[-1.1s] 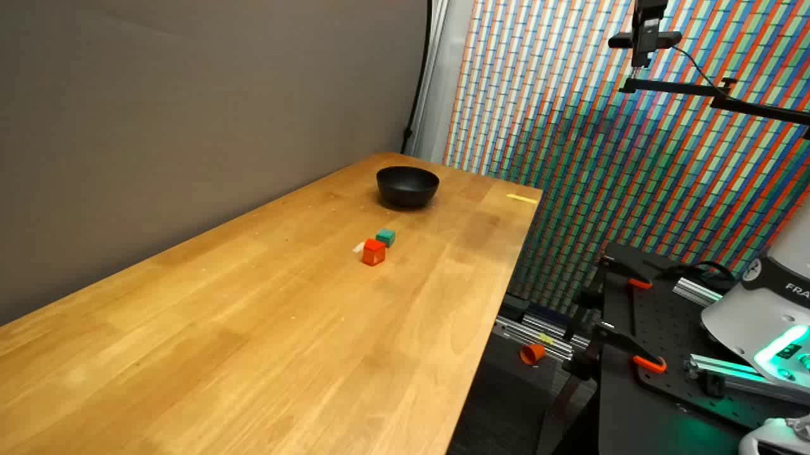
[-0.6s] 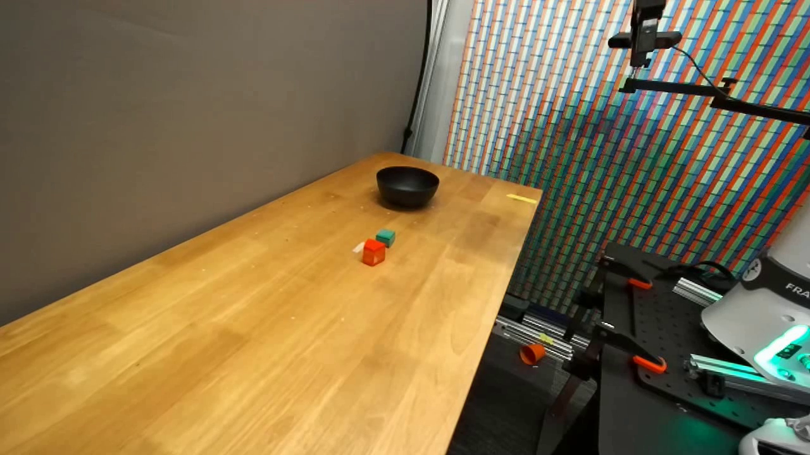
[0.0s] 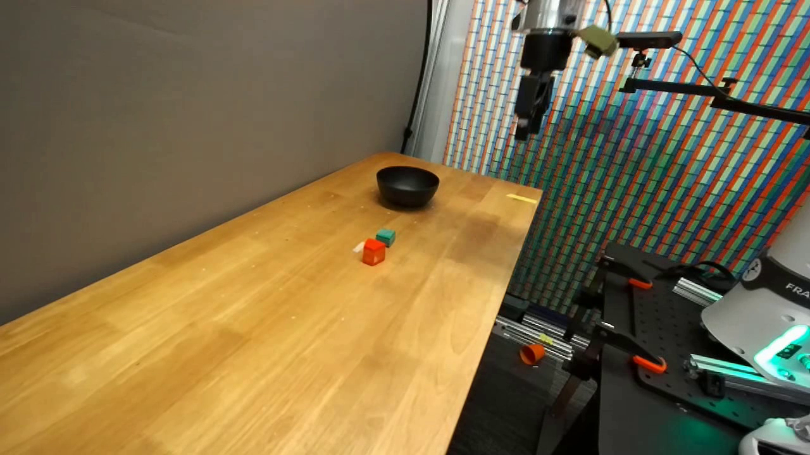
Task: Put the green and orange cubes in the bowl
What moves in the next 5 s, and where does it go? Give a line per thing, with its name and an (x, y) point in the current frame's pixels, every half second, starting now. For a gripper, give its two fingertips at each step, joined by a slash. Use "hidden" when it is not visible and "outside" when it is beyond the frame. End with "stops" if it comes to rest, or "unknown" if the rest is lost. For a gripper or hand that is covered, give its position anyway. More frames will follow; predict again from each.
green cube: (386, 238) (386, 238) (386, 238) (384, 238) (382, 239) (381, 238) (381, 237) (384, 225) (389, 190) hidden hidden
gripper: (530, 136)/(519, 143) (467, 191)/(454, 204) (416, 207)/(402, 221) (402, 218)/(388, 233) (395, 221)/(380, 236) (389, 225)/(375, 241) (388, 231)/(377, 244) (390, 233)/(384, 240) (392, 188)/(383, 194) (403, 166)/(393, 172) (409, 170)/(387, 182)

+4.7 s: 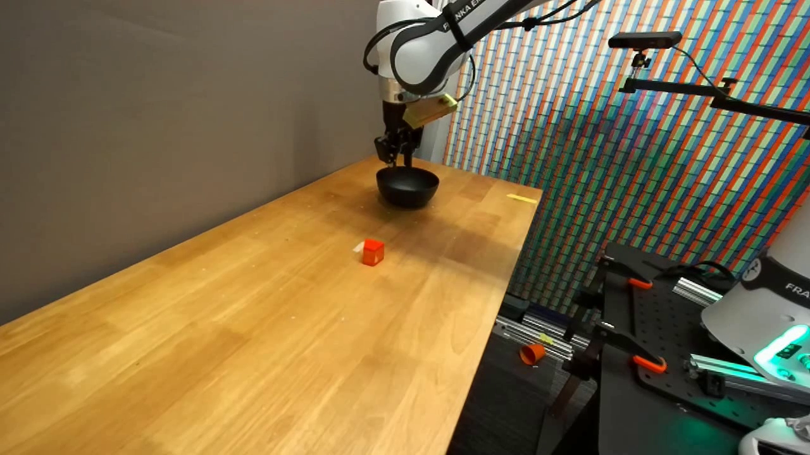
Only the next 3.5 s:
orange cube: (373, 253) (373, 253) (373, 253) (373, 253) (373, 253) (373, 253) (373, 210) (401, 134)
gripper: (407, 166)/(393, 174) (406, 176)/(381, 189) (397, 195)/(372, 209) (391, 222)/(367, 237) (388, 238)/(366, 256) (379, 254)/(367, 266) (375, 213)/(366, 219) (403, 135)/(393, 138)

